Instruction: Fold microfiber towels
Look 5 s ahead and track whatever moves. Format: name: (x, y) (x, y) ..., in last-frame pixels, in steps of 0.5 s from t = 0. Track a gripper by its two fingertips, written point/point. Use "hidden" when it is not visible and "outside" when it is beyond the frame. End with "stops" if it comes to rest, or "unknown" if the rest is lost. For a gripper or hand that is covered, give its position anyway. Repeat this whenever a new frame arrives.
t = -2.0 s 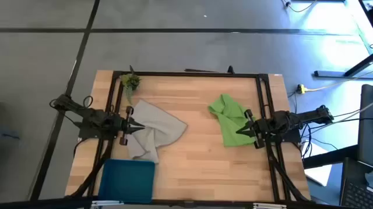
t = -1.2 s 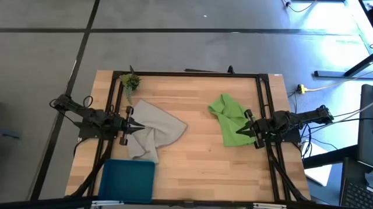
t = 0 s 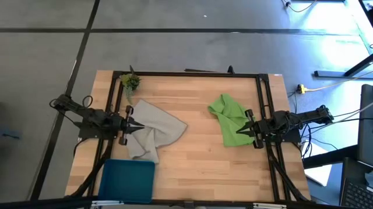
robot's left gripper: (144, 126)/(144, 127) (143, 116)/(143, 117) (142, 114)/(143, 115) (144, 110)/(144, 110) (140, 106)/(140, 106) (138, 102)/(140, 104) (136, 101)/(139, 103) (139, 100)/(142, 101) (139, 99)/(142, 100) (141, 102)/(142, 102) (152, 96)/(152, 96)
robot's right gripper: (236, 133)/(236, 132) (236, 133)/(236, 132) (236, 133)/(236, 132) (237, 132)/(236, 131) (237, 132)/(236, 131) (236, 131)/(236, 130) (236, 131)/(236, 130) (237, 130)/(236, 130) (237, 130)/(236, 130) (237, 130)/(236, 130) (237, 124)/(237, 124)

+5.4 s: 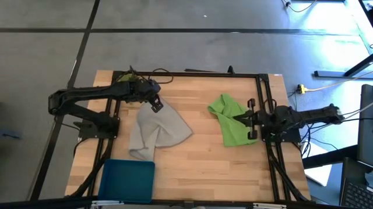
grey microfiber towel: (157, 128) (158, 129) (159, 129) (160, 130) (163, 130) (163, 122) (163, 119) (164, 119) (174, 108) (177, 95) (184, 93)
robot's left gripper: (159, 96)/(159, 96) (163, 100)/(163, 100) (164, 102)/(164, 102) (166, 106)/(166, 106) (169, 104)/(169, 104) (166, 93)/(166, 93) (163, 92)/(163, 92) (159, 92)/(159, 92) (153, 79)/(153, 79) (149, 72)/(149, 72) (145, 63)/(145, 63)
robot's right gripper: (232, 118)/(232, 117) (212, 119)/(212, 118) (193, 118)/(193, 116) (181, 116)/(182, 111) (175, 118)/(176, 112) (184, 126)/(184, 121) (191, 130)/(191, 126) (194, 123)/(194, 123) (200, 104)/(200, 104) (203, 84)/(203, 84) (207, 83)/(207, 83)

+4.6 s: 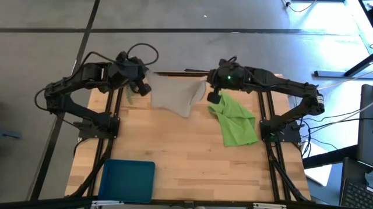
grey microfiber towel: (177, 93) (186, 94) (195, 94) (204, 92) stops
robot's left gripper: (147, 67)/(147, 67) (144, 60)/(144, 60) (142, 58)/(142, 58) (153, 71)/(153, 71) (167, 80)/(167, 80) (173, 90)/(173, 90) (182, 101)/(182, 104) (192, 112)/(191, 115) (182, 113)/(183, 116) (188, 120)/(189, 122) (189, 112)/(190, 112)
robot's right gripper: (205, 80)/(205, 80) (207, 80)/(207, 80) (213, 67)/(213, 67) (209, 73)/(209, 73) stops

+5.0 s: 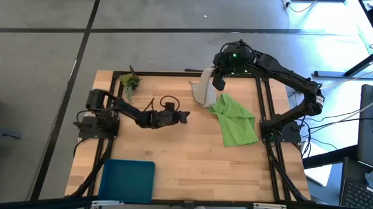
robot's left gripper: (189, 112)/(190, 112) (196, 107)/(198, 109) (199, 105)/(200, 107) (203, 98)/(205, 100) (202, 94)/(204, 96) (198, 90)/(200, 91) (193, 86)/(195, 87) (189, 84)/(191, 86) (194, 87)/(196, 89) (197, 89)/(199, 91) (192, 83)/(194, 85)

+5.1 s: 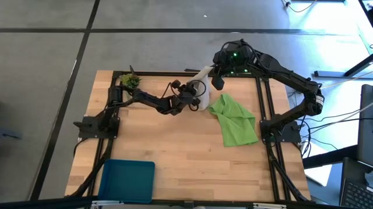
robot's left gripper: (191, 82)/(193, 84) (193, 83)/(193, 83) (188, 80)/(188, 80) (178, 71)/(178, 71) (188, 95)/(188, 95) (190, 109)/(190, 109) (195, 101)/(196, 104) (204, 94)/(205, 97) (201, 91)/(203, 94) (200, 89)/(202, 92) (199, 87)/(201, 89)

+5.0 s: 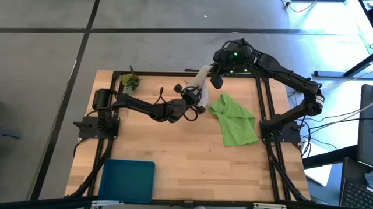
robot's left gripper: (199, 87)/(201, 89) (201, 88)/(203, 91) (199, 86)/(202, 88) (195, 84)/(197, 86) (191, 83)/(193, 85) (188, 82)/(191, 83) (189, 83)/(190, 85) (188, 82)/(189, 83) (189, 81)/(189, 81) (181, 76)/(181, 76) (174, 71)/(174, 71)

